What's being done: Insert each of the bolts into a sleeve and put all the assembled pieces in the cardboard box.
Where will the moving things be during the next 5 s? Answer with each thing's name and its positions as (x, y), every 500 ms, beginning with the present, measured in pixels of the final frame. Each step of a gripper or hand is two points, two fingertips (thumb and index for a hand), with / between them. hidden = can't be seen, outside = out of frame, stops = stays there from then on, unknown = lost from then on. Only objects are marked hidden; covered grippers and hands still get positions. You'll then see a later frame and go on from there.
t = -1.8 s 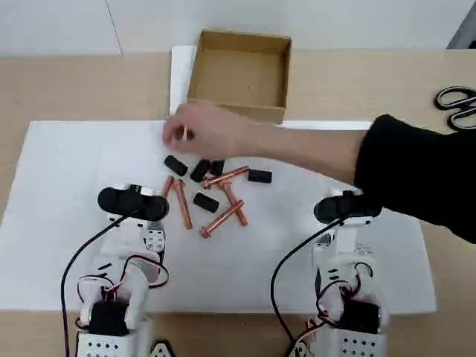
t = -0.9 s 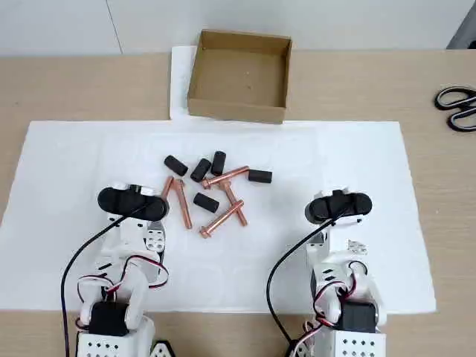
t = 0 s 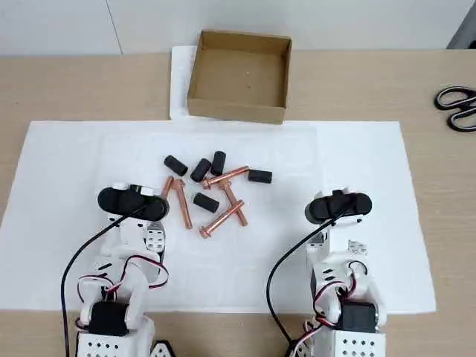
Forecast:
left gripper: (147, 227)/(154, 227) (136, 216)/(151, 218) (125, 205)/(149, 209) (113, 201)/(142, 206) (98, 210)/(127, 211) (83, 219)/(113, 216) (87, 228)/(116, 226) (89, 235)/(119, 233) (89, 233)/(119, 230) (104, 213)/(134, 211) (136, 200)/(166, 202)
right gripper: (316, 235)/(326, 235) (325, 218)/(340, 217) (334, 201)/(353, 200) (327, 190)/(345, 185) (296, 188)/(304, 174) (265, 187)/(263, 164) (261, 186)/(257, 164) (258, 185)/(254, 166) (260, 183)/(259, 169) (269, 172)/(271, 158) (295, 152)/(303, 141)

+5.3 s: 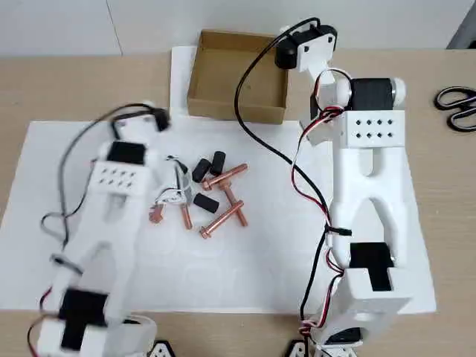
copper bolt: (222, 219) (222, 219) (222, 219) (184, 208) (146, 197) (126, 190) (131, 190) (136, 190) (138, 191) (138, 193) (138, 196)
left gripper: (159, 201)/(187, 205) (187, 195)/(208, 205) (213, 214)/(230, 234) (178, 204)/(192, 217) (143, 194)/(154, 199) (123, 187)/(132, 190) (127, 186)/(132, 193) (131, 186)/(132, 197) (135, 189)/(138, 194) (140, 195)/(147, 187) (145, 201)/(157, 181)
right gripper: (315, 139)/(326, 132) (321, 140)/(332, 132) (326, 141)/(338, 133) (327, 141)/(338, 133) (328, 141)/(339, 134) (327, 141)/(338, 134) (325, 140)/(337, 133) (324, 139)/(335, 132) (322, 139)/(333, 131) stops

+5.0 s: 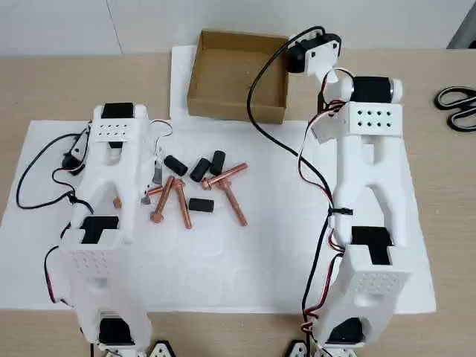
copper bolt: (138, 196) (138, 196) (145, 197) (160, 201) (165, 206) (167, 211) (168, 216) (167, 218) (162, 220) (165, 179) (148, 77)
left gripper: (145, 201)/(157, 181) (144, 198)/(153, 183) (139, 185)/(146, 175) (129, 156)/(135, 150) (131, 169)/(143, 159) (136, 193)/(155, 176) (142, 214)/(166, 192) (150, 222)/(170, 205) (153, 224)/(165, 217) (154, 179)/(165, 172) (145, 76)/(155, 71)
right gripper: (319, 138)/(330, 131) (324, 135)/(335, 127) (328, 133)/(339, 126) (331, 134)/(342, 127) (331, 132)/(342, 125) (329, 129)/(340, 122) (328, 126)/(339, 119) (328, 126)/(339, 119) (328, 126)/(339, 119) (326, 128)/(337, 121) (313, 132)/(326, 126)

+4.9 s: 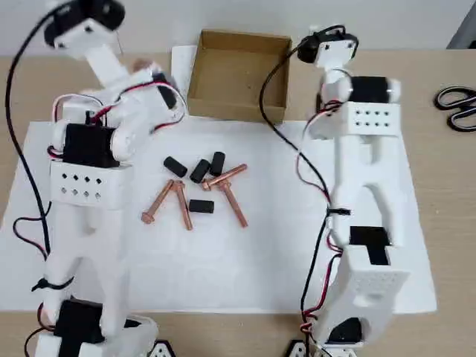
black sleeve: hidden hidden hidden hidden (273, 158) (274, 158) hidden hidden (273, 157) (278, 108) (265, 59)
copper bolt: (144, 78) (163, 73) (181, 68) (218, 87) (256, 106) (258, 108) (262, 115) (266, 125) (271, 146) (278, 106) (265, 60)
left gripper: (141, 77)/(151, 72) (159, 71)/(169, 68) (176, 66)/(187, 64) (213, 85)/(224, 84) (250, 104)/(261, 103) (252, 106)/(263, 105) (256, 112)/(268, 111) (254, 109)/(275, 109) (233, 67)/(302, 68) (164, 107)/(206, 102) (128, 189)/(138, 182)
right gripper: (316, 135)/(329, 129) (301, 120)/(314, 113) (286, 106)/(300, 97) (275, 131)/(290, 122) (263, 157)/(280, 148) (264, 156)/(281, 147) (264, 156)/(281, 147) (264, 156)/(281, 147) (263, 154)/(281, 146) (269, 108)/(286, 102) (257, 62)/(274, 60)

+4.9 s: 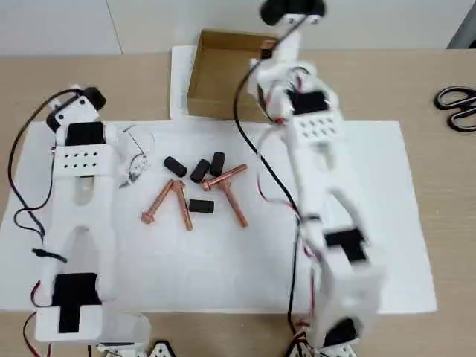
black sleeve: (266, 56) (262, 74) hidden hidden hidden hidden (291, 90) (289, 87) (288, 85) (276, 82) (262, 78)
copper bolt: (266, 56) (262, 75) hidden hidden hidden hidden (291, 91) (289, 89) (288, 86) (276, 83) (262, 80)
cardboard box: (239, 77) (239, 77) (260, 68) (259, 69) (259, 70) (259, 70) (258, 70) (255, 69) (253, 68) (241, 70) (225, 73)
left gripper: (124, 185)/(134, 178) (144, 205)/(155, 198) (154, 205)/(164, 201) (157, 197)/(166, 194) (158, 191)/(167, 189) (157, 211)/(166, 209) (157, 225)/(166, 224) (159, 230)/(169, 229) (162, 236)/(171, 235) stops
right gripper: (258, 59)/(275, 57) (254, 77)/(270, 74) (257, 76)/(313, 76) (240, 69)/(319, 64) (248, 162)/(335, 145) (274, 209)/(321, 201) (289, 238)/(311, 235) (287, 240)/(308, 237) (285, 242)/(305, 238) stops
human hand: outside outside outside outside outside outside outside outside outside (288, 79)/(301, 76) (404, 123)/(382, 89)

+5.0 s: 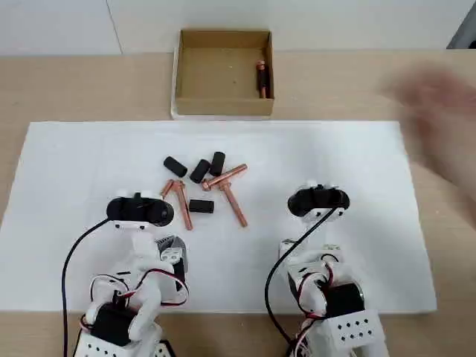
left gripper: (164, 239)/(173, 238) (164, 239)/(173, 238) (166, 240)/(175, 239) (166, 241)/(176, 241) (152, 238)/(170, 242) (138, 239)/(166, 241) (138, 239)/(166, 241) (138, 239)/(166, 241) (131, 228)/(159, 227) (123, 216)/(153, 214) (137, 200)/(167, 198)
right gripper: (283, 243)/(303, 239) (283, 243)/(303, 239) (286, 237)/(307, 234) (283, 215)/(306, 214) (258, 186)/(281, 185) (226, 155)/(249, 153) (208, 161)/(231, 164) (210, 162)/(226, 165) (230, 136)/(245, 141) (250, 111)/(263, 116) (279, 107)/(292, 113)

